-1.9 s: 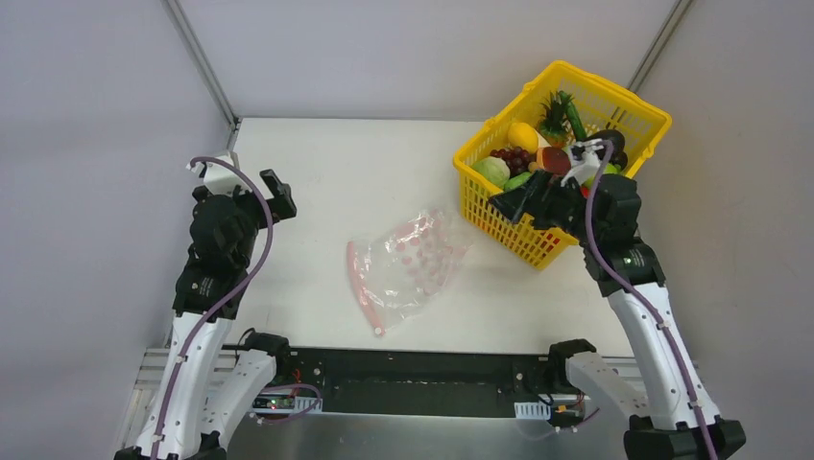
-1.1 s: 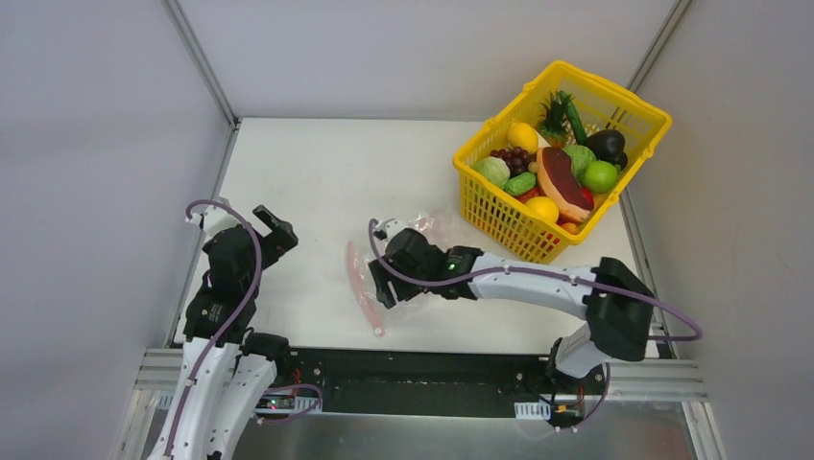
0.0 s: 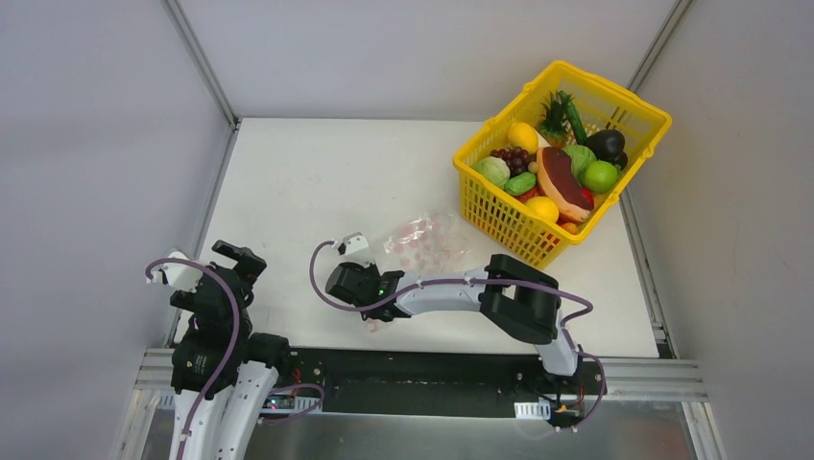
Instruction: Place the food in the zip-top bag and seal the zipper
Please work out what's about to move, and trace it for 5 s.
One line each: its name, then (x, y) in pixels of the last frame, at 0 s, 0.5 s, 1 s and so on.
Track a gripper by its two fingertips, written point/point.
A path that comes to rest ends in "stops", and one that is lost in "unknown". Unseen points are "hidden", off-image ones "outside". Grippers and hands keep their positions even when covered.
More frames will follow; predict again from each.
clear zip-top bag with pink zipper: (406, 268) (415, 250) (412, 249) (412, 251) (414, 252) (413, 250) (416, 248) (413, 251) (407, 251) (367, 233) (360, 239)
robot's left gripper: (215, 281)/(243, 249) (268, 262)/(299, 244) (346, 256)/(364, 256) (345, 256)/(364, 253) (344, 257)/(364, 253) (347, 261)/(362, 259) (340, 260)/(358, 259) (361, 252)/(372, 250) (370, 254)/(371, 254) (324, 229)/(324, 229) (363, 244)/(363, 244)
robot's right gripper: (363, 284)/(364, 284) (375, 248)/(375, 248) (378, 243)/(378, 243) (381, 248)/(381, 248) (386, 248)/(386, 248) (379, 244)/(379, 244) (386, 240)/(387, 240) (383, 246)/(383, 246) (376, 246)/(376, 246) (383, 244)/(384, 243) (402, 246)/(405, 246)

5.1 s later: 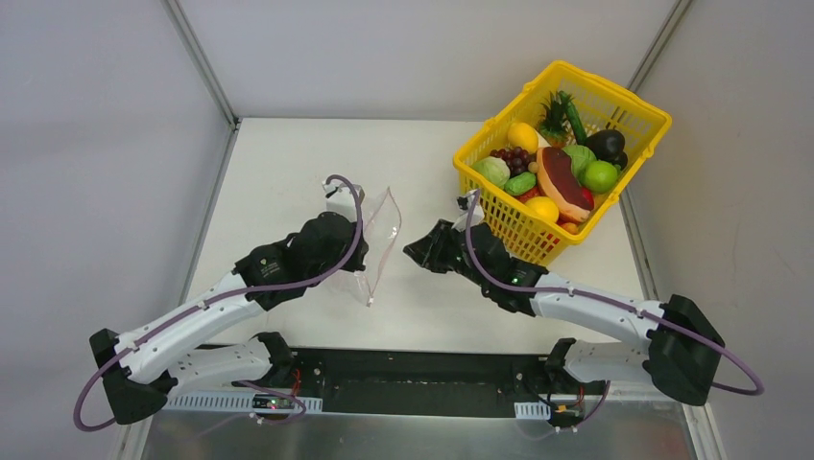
clear zip-top bag with pink zipper: (362, 244) (366, 234) (367, 234) (365, 235) (366, 237) (366, 238) (364, 240) (368, 243) (375, 246) (378, 248) (385, 251)
red and orange meat slab: (562, 183) (562, 183) (562, 183) (563, 184) (564, 181) (564, 166) (540, 163) (480, 215) (435, 284) stops
robot's left gripper: (366, 244)/(366, 244) (371, 233)/(371, 233) (371, 234)/(371, 234) (369, 238)/(369, 238) (369, 239)/(369, 239) (370, 240)/(370, 240) (366, 242)/(366, 242) (369, 243)/(369, 243) (376, 246)/(376, 246) (398, 254)/(398, 254) (410, 265)/(410, 265)
robot's right gripper: (406, 247)/(410, 248) (466, 169)/(484, 174) (550, 144)/(570, 155) (566, 158)/(589, 172) (555, 172)/(565, 178) (570, 158)/(571, 158) (559, 136)/(559, 137) (465, 214)/(465, 214) (430, 272)/(430, 272) (424, 276)/(424, 276) (419, 265)/(420, 265)

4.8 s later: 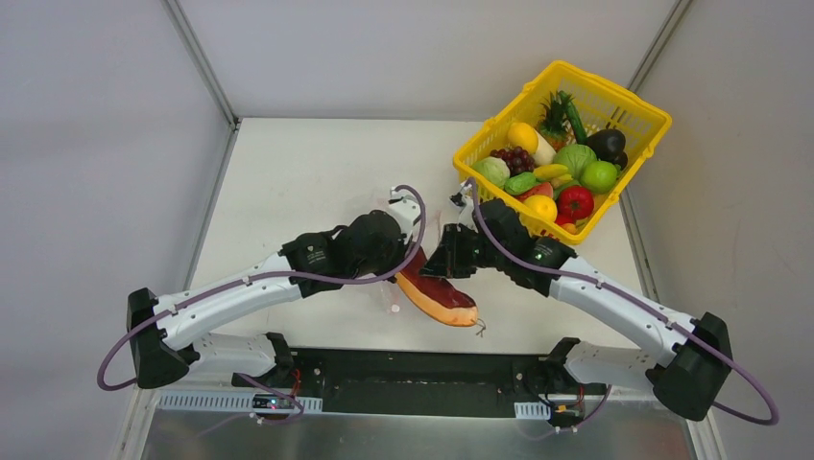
clear zip-top bag with pink zipper: (385, 249) (385, 255) (385, 258) (383, 260) (379, 264) (377, 264) (376, 264) (378, 266) (379, 265) (387, 267) (398, 269)
red and orange meat slab: (431, 285) (426, 283) (421, 284) (417, 293) (414, 298) (407, 301) (402, 296) (395, 293) (386, 286) (393, 279) (406, 273)
robot's left gripper: (404, 260)/(404, 260) (413, 267)/(413, 267) (400, 255)/(400, 255) (404, 260)/(404, 260) (405, 272)/(405, 272) (403, 280)/(403, 280) (398, 287)/(398, 287) (414, 290)/(414, 290) (413, 284)/(413, 284) (433, 283)/(433, 283) (424, 280)/(424, 280)
robot's right gripper: (422, 270)/(423, 270) (413, 261)/(414, 261) (414, 259)/(432, 261) (438, 296)/(461, 302) (433, 310)/(452, 315) (431, 321)/(439, 322) (431, 318)/(431, 318) (424, 312)/(424, 312) (421, 301)/(421, 301) (428, 281)/(428, 281) (424, 290)/(436, 289)

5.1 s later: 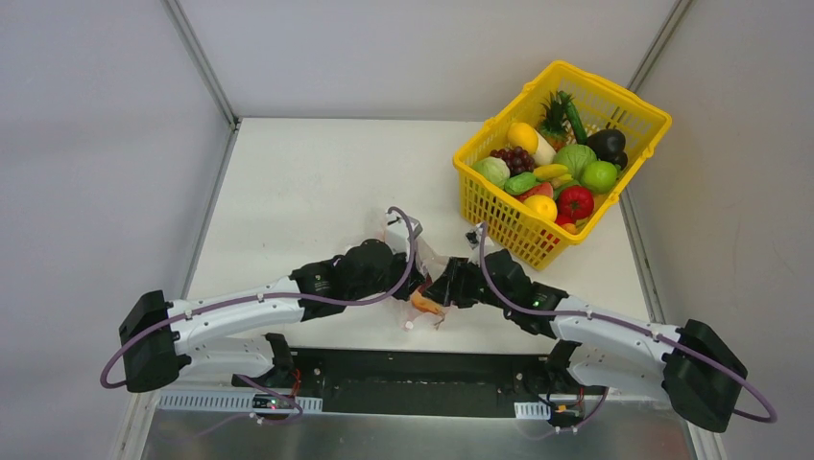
clear zip-top bag with pink zipper: (399, 268) (395, 268) (394, 268) (394, 268) (395, 269) (390, 270) (400, 271) (408, 255) (413, 252) (406, 266) (407, 266)
red and orange meat slab: (408, 271) (407, 269) (407, 269) (406, 271) (401, 273) (390, 283) (396, 268) (414, 235) (423, 244) (404, 263) (402, 263)
robot's left gripper: (424, 278)/(424, 278) (428, 285)/(428, 285) (429, 289)/(429, 289) (429, 290)/(429, 290) (429, 290)/(429, 290) (435, 270)/(435, 270) (441, 284)/(441, 284) (437, 284)/(437, 284) (408, 276)/(408, 276) (415, 269)/(415, 269) (413, 269)/(413, 269)
robot's right gripper: (423, 292)/(436, 292) (431, 297)/(449, 298) (433, 291)/(446, 294) (425, 293)/(433, 295) (424, 299)/(424, 299) (424, 295)/(424, 295) (421, 292)/(421, 292) (440, 258)/(440, 258) (440, 263)/(440, 263) (420, 273)/(428, 272) (448, 260)/(457, 258)

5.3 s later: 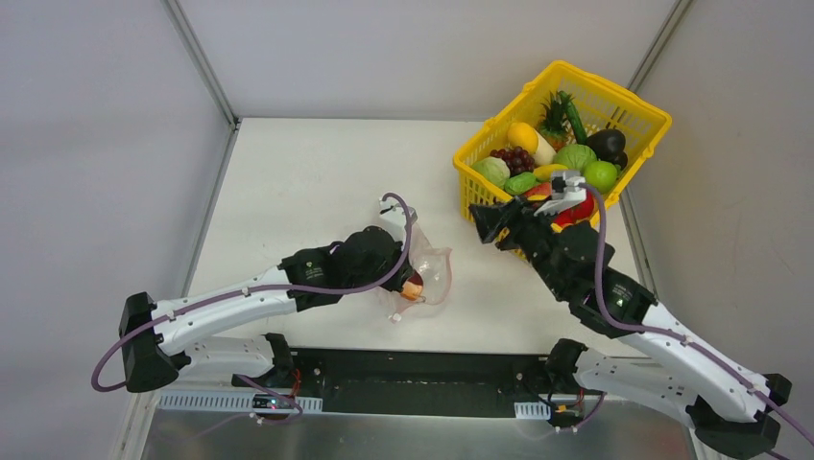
yellow lemon: (523, 136) (523, 136) (523, 136) (523, 136) (523, 136) (523, 136) (524, 136) (531, 131) (529, 150) (496, 208) (446, 269)
robot's left gripper: (412, 270)/(412, 270) (410, 271)/(410, 271) (406, 271)/(406, 271) (403, 271)/(403, 271) (399, 272)/(399, 272) (400, 273)/(400, 273) (397, 272)/(397, 272) (395, 273)/(395, 273) (397, 274)/(397, 274) (399, 272)/(399, 272) (402, 270)/(402, 270)
robot's right gripper: (472, 204)/(492, 204) (532, 154)/(564, 166) (528, 132)/(555, 148) (515, 137)/(547, 146) (518, 142)/(538, 146) (524, 129)/(553, 135) (512, 141)/(539, 144) (520, 140)/(539, 144) (528, 141)/(546, 146) (489, 218)/(495, 215) (443, 281)/(449, 277)

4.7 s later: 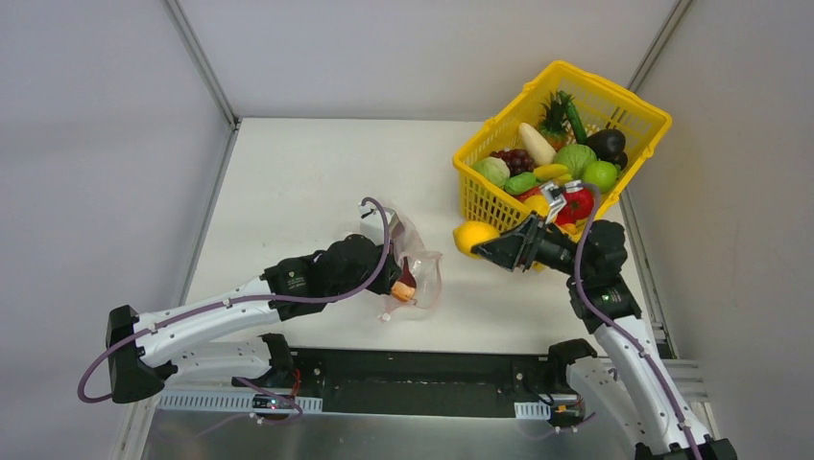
clear zip-top bag with pink zipper: (399, 263) (399, 265) (399, 267) (385, 267) (371, 263) (361, 258) (349, 247) (333, 251) (334, 260) (340, 265) (340, 266)
red and orange meat slab: (397, 260) (397, 261) (397, 265) (386, 270) (374, 264) (365, 259) (355, 251) (327, 265) (318, 282) (323, 287) (322, 288)
yellow lemon: (476, 238) (428, 283) (402, 273) (381, 269) (337, 279) (334, 275) (337, 265) (307, 284) (294, 300) (302, 300) (302, 301)
robot's left gripper: (401, 270)/(401, 270) (402, 270)/(402, 270) (402, 268)/(402, 268) (387, 251)/(387, 251) (360, 239)/(360, 239) (361, 241)/(361, 241) (340, 239)/(340, 239) (280, 228)/(280, 228) (347, 243)/(347, 243) stops
robot's right gripper: (472, 246)/(476, 242) (423, 296)/(433, 291) (395, 287)/(411, 278) (378, 284)/(397, 265) (387, 281)/(406, 256) (397, 263)/(422, 253) (396, 258)/(396, 258) (347, 226)/(347, 226) (387, 244)/(392, 243) (425, 171)/(454, 166) (497, 140)/(529, 146)

